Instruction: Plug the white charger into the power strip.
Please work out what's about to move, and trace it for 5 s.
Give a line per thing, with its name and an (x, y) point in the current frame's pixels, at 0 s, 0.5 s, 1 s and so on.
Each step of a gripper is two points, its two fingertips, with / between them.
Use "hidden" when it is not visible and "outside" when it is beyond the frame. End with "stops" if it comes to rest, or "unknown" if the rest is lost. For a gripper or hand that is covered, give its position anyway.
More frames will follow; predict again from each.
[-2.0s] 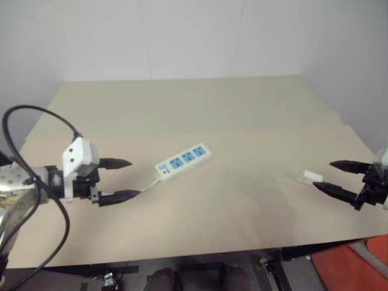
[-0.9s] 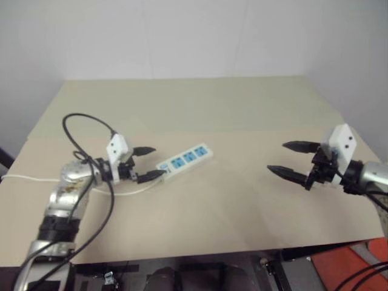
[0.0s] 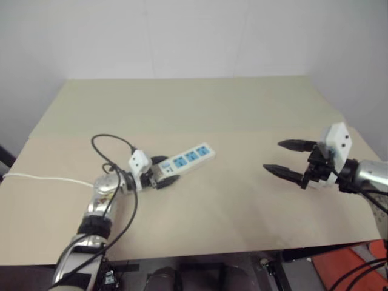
white power strip with blue sockets: (187, 161) (188, 161) (190, 163) (197, 173) (205, 184) (210, 190) stops
white charger: (313, 179) (313, 179) (313, 179) (313, 179) (313, 179) (313, 179) (313, 179) (313, 179) (312, 179) (299, 169) (249, 124)
left gripper: (169, 158)/(180, 176) (170, 159)/(181, 175) (171, 161)/(181, 176) (179, 168)/(186, 186) (187, 175)/(191, 196) (192, 179)/(194, 202) stops
right gripper: (277, 144)/(263, 165) (279, 141)/(264, 162) (281, 139)/(266, 160) (296, 139)/(278, 160) (311, 141)/(292, 161) (325, 141)/(307, 160) (314, 155)/(305, 175) (305, 165)/(302, 185) (302, 169)/(299, 187) (292, 162)/(288, 173) (243, 118)/(239, 127)

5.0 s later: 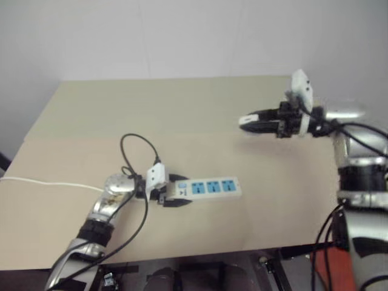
white charger: (249, 124) (227, 143) (204, 163) (191, 176) (196, 181) stops
left gripper: (189, 179)/(192, 201) (188, 179)/(191, 202) (188, 179)/(191, 202) (187, 179)/(191, 202) (188, 181)/(193, 205) (184, 182)/(189, 205) (185, 182)/(189, 205) (187, 182)/(190, 206) (186, 183)/(190, 206) (184, 183)/(189, 206) (182, 183)/(186, 209)
right gripper: (243, 118)/(239, 127) (220, 137)/(217, 146) (197, 157)/(195, 166) (184, 171)/(182, 179) (190, 175)/(189, 185) (187, 175)/(186, 185) (188, 175)/(187, 186) (190, 176)/(189, 186) (190, 177)/(189, 187) (191, 176)/(192, 197) (194, 173)/(194, 196)

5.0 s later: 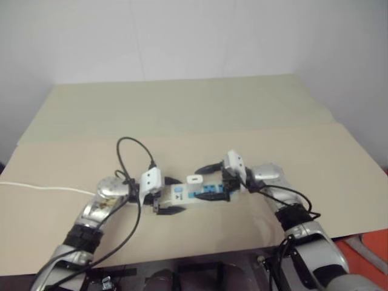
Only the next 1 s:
left gripper: (182, 183)/(186, 209) (169, 177)/(172, 204) (153, 170)/(156, 198)
right gripper: (194, 173)/(194, 196) (236, 169)/(234, 192) (287, 164)/(283, 186)

